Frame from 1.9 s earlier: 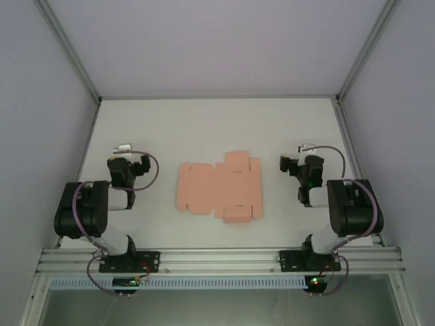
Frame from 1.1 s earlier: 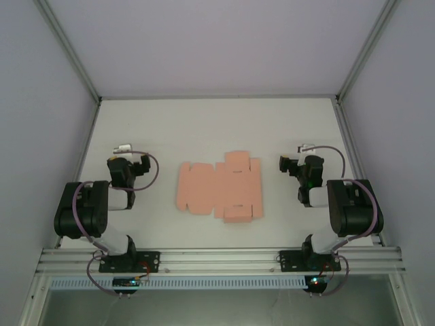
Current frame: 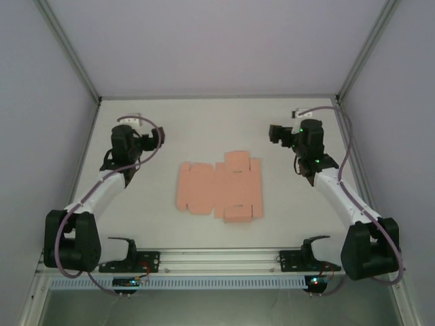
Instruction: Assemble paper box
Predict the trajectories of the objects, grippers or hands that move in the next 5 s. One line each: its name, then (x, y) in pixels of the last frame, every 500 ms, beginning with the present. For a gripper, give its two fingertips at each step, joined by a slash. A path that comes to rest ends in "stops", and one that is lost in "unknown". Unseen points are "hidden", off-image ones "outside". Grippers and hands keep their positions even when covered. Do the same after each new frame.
pink cardboard box: (221, 188) (221, 187) (220, 181) (222, 154) (222, 142) (219, 148) (214, 170) (214, 175) (216, 176) (217, 173) (219, 169)
robot's left gripper: (136, 129)/(159, 127) (171, 174)/(190, 173) (191, 178)/(197, 177) (194, 152)/(194, 152) (190, 140)/(191, 140) (173, 144)/(187, 143) (151, 153)/(173, 149) (168, 137)/(187, 134) (191, 142)/(205, 139) (201, 147)/(208, 144) (204, 143)/(204, 143)
robot's right gripper: (274, 125)/(298, 125) (243, 186)/(253, 185) (241, 181)/(251, 181) (255, 159)/(272, 158) (261, 154)/(265, 153) (259, 155)/(259, 155) (246, 163)/(246, 163) (229, 153)/(229, 153) (227, 147)/(227, 147) (229, 148)/(229, 147) (231, 149)/(231, 149)

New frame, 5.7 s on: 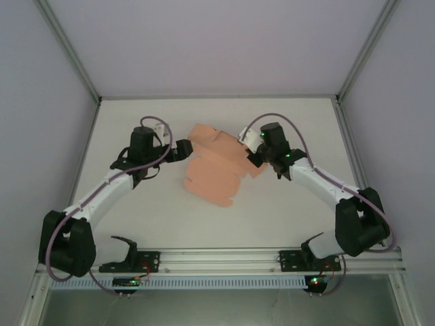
pink cardboard box: (220, 163) (216, 163) (212, 164) (217, 165) (223, 166) (224, 174) (225, 176) (232, 174) (231, 170) (234, 170) (235, 173)
robot's left gripper: (172, 147)/(191, 144) (167, 150)/(183, 146) (187, 144)/(194, 146) (194, 144)/(194, 144) (215, 158)/(215, 158) (217, 163)/(222, 170) (180, 134)/(202, 145) (158, 146)/(178, 142) (183, 146)/(197, 147) (201, 155)/(208, 158) (209, 158)/(216, 163)
robot's right gripper: (247, 145)/(247, 145) (248, 149)/(248, 149) (246, 153)/(246, 153) (249, 149)/(249, 149) (250, 151)/(250, 151) (248, 156)/(248, 156) (244, 148)/(244, 148) (240, 147)/(240, 147) (240, 145)/(240, 145) (242, 143)/(242, 143) (243, 150)/(243, 150)

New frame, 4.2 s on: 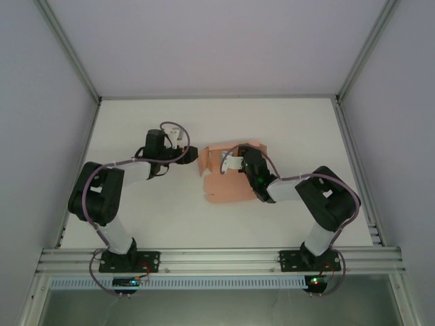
pink cardboard box: (233, 170) (235, 170) (235, 174) (232, 176) (230, 178) (228, 180) (229, 181) (228, 179) (221, 172) (217, 170) (215, 171)
robot's left gripper: (188, 148)/(199, 150) (202, 156)/(209, 159) (211, 158)/(217, 162) (214, 155)/(216, 157) (215, 152)/(215, 152) (218, 158)/(218, 158) (218, 157)/(220, 159) (221, 153)/(222, 154) (210, 149)/(211, 150) (202, 149)/(203, 149) (205, 149)/(206, 149)
robot's right gripper: (240, 144)/(240, 144) (244, 145)/(244, 145) (243, 153)/(243, 153) (243, 155)/(243, 155) (237, 166)/(244, 148) (231, 140)/(248, 126) (225, 155)/(238, 144) (225, 155)/(237, 144) (240, 154)/(258, 145) (246, 153)/(265, 144) (246, 158)/(251, 154)

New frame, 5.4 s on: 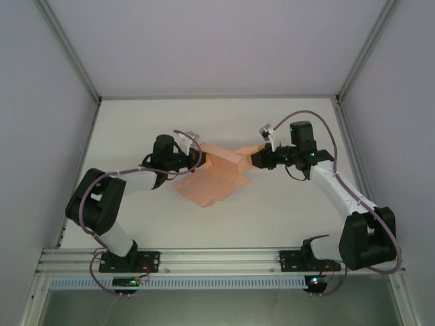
pink cardboard box: (214, 172) (212, 169) (210, 166) (211, 165) (212, 163) (210, 163) (209, 164) (212, 166) (212, 163) (211, 162) (207, 161)
robot's left gripper: (209, 153)/(210, 153) (203, 149)/(204, 149) (200, 147)/(201, 148) (200, 144)/(201, 144) (198, 146)/(198, 146) (195, 145)/(196, 145) (203, 146)/(203, 146) (208, 150)/(209, 151) (203, 146)/(203, 146) (202, 147)/(202, 148) (199, 147)/(200, 147)
robot's right gripper: (247, 156)/(251, 152) (237, 147)/(255, 134) (229, 155)/(248, 142) (230, 145)/(253, 135) (251, 162)/(274, 154) (246, 167)/(267, 156) (245, 151)/(266, 143) (237, 157)/(253, 147) (248, 170)/(266, 158) (239, 163)/(257, 152) (224, 155)/(245, 144)

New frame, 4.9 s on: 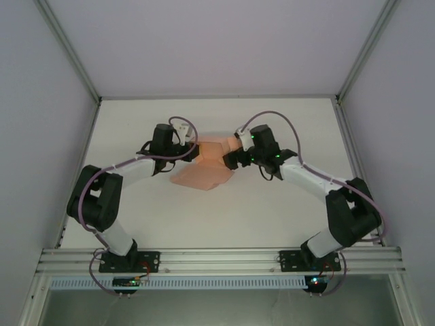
pink cardboard box: (207, 161) (205, 160) (206, 162) (206, 164) (206, 164) (212, 158) (221, 155) (225, 156) (223, 154) (215, 158) (211, 165)
robot's left gripper: (201, 147)/(201, 147) (193, 146)/(194, 146) (193, 145)/(194, 145) (196, 146)/(197, 147) (195, 146)/(195, 146) (196, 146)/(197, 146) (199, 145)/(199, 145) (201, 144)/(202, 144) (203, 142)/(204, 142) (195, 142)/(196, 142) (205, 158)/(205, 159)
robot's right gripper: (225, 155)/(244, 145) (233, 154)/(254, 143) (254, 156)/(270, 148) (237, 154)/(244, 148) (222, 157)/(228, 153) (230, 142)/(230, 142) (232, 139)/(235, 139) (238, 135)/(238, 135) (239, 133)/(240, 133) (222, 143)/(244, 135) (246, 150)/(270, 146)

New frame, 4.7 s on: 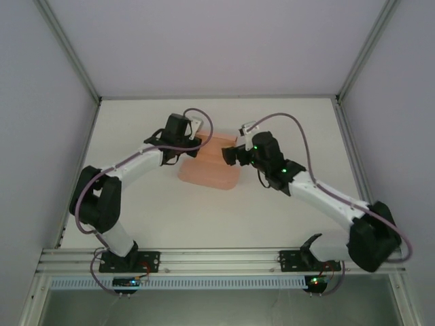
pink cardboard box: (211, 160) (212, 168) (213, 176) (215, 182) (219, 182) (220, 183) (220, 183) (234, 174) (246, 166) (238, 168) (231, 169)
robot's left gripper: (199, 141)/(200, 141) (209, 171)/(209, 172) (217, 170)/(217, 171) (214, 153)/(217, 175) (214, 139)/(221, 165) (208, 139)/(219, 161) (163, 148)/(185, 158) (169, 150)/(190, 158) (207, 142)/(221, 145) (228, 149)/(233, 151) (223, 146)/(223, 146)
robot's right gripper: (225, 146)/(248, 137) (257, 158)/(281, 157) (268, 161)/(292, 163) (266, 162)/(289, 165) (259, 155)/(280, 156) (252, 153)/(274, 149) (226, 161)/(238, 155) (259, 170)/(269, 172) (257, 170)/(265, 173) (253, 169)/(261, 172) (249, 161)/(267, 166)

